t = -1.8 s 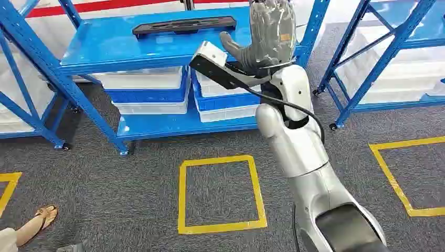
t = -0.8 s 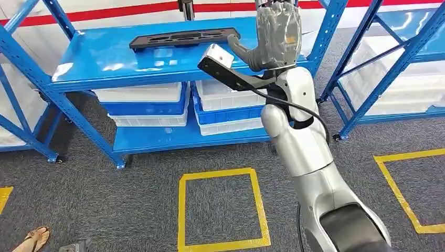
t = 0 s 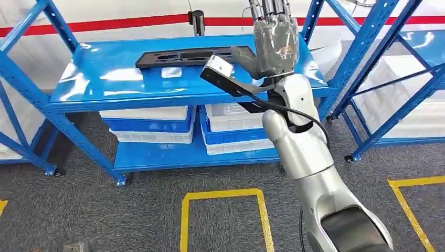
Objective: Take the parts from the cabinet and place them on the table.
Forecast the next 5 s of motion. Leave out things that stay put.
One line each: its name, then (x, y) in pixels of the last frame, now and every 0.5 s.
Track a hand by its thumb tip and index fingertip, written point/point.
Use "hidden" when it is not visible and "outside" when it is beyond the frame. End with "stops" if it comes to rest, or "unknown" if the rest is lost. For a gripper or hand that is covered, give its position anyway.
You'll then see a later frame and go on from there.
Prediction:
black license plate holder: (195, 57) (182, 74) (186, 90) (193, 104) (206, 107) (206, 107) (204, 107) (204, 107) (204, 107) (204, 107) (201, 101)
silver robot hand: (234, 49)/(250, 0) (232, 51)/(247, 0) (232, 48)/(250, 0) (230, 45)/(252, 0) (219, 46)/(241, 0) (203, 85)/(204, 21) (168, 149)/(153, 105) (179, 145)/(168, 102) (212, 129)/(208, 89) (240, 125)/(240, 93) (246, 116)/(248, 99)

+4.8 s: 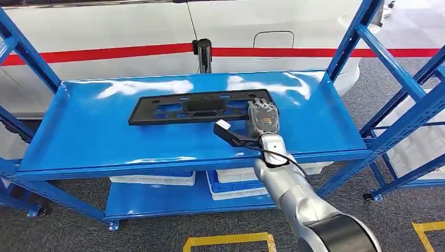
black license plate holder: (204, 107) (195, 92) (186, 77) (177, 57) (168, 38) (159, 19) (164, 16) (156, 15) (160, 16) (165, 17) (169, 18)
silver robot hand: (248, 120)/(250, 102) (244, 110)/(245, 96) (239, 100)/(240, 90) (238, 84)/(238, 74) (236, 69)/(236, 58) (235, 54)/(234, 42) (238, 54)/(238, 40) (234, 50)/(234, 37) (236, 52)/(237, 39) (239, 55)/(240, 42) (242, 57)/(243, 44)

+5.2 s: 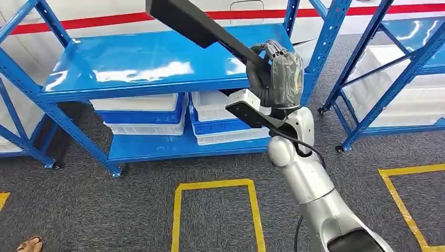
black license plate holder: (183, 19) (193, 23) (205, 16) (238, 8) (225, 14) (219, 22) (203, 21) (187, 19) (173, 16) (179, 23) (184, 28)
silver robot hand: (252, 61)/(253, 48) (262, 62)/(264, 50) (268, 58)/(271, 45) (296, 50)/(301, 37) (282, 57)/(287, 45) (277, 63)/(281, 51) (264, 63)/(268, 51) (250, 60)/(254, 48) (239, 55)/(242, 44) (245, 61)/(246, 50) (250, 66)/(251, 55)

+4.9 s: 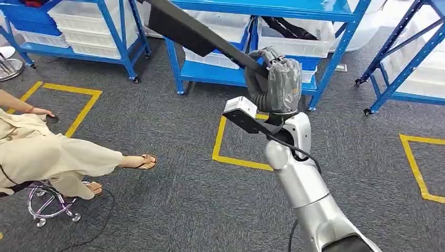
black license plate holder: (184, 28) (185, 29) (187, 30) (186, 29) (180, 26) (175, 24) (177, 26) (176, 23) (172, 24) stops
human hand on the right: (47, 115)/(55, 116) (71, 104)/(79, 106) (95, 92)/(102, 95) (120, 81)/(126, 84) (147, 73)/(154, 76) (172, 68)/(178, 71) (206, 66)/(211, 70) outside outside outside outside

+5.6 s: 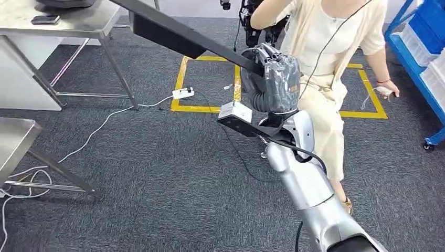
black license plate holder: (170, 29) (181, 34) (191, 40) (195, 44) (190, 45) (185, 63) (191, 120) (202, 151) (196, 143) (204, 131) (214, 132)
silver robot hand: (245, 65)/(245, 53) (253, 71)/(254, 59) (261, 77)/(263, 64) (264, 79)/(266, 67) (259, 77)/(260, 66) (256, 79)/(256, 67) (259, 91)/(258, 73) (260, 97)/(256, 77) (257, 87)/(252, 67) (264, 74)/(261, 54) (274, 84)/(270, 63)

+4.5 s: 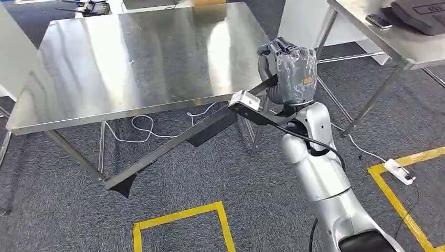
black license plate holder: (204, 131) (214, 132) (224, 137) (232, 142) (235, 144) (235, 145) (231, 148) (233, 144) (241, 142) (273, 148) (273, 145)
silver robot hand: (264, 74)/(261, 54) (274, 84)/(270, 63) (284, 91)/(281, 72) (292, 97)/(290, 78) (295, 98)/(293, 79) (293, 100)/(291, 79) (288, 102)/(285, 83) (292, 100)/(290, 80) (301, 99)/(298, 79) (337, 116)/(337, 95) (337, 109)/(336, 88)

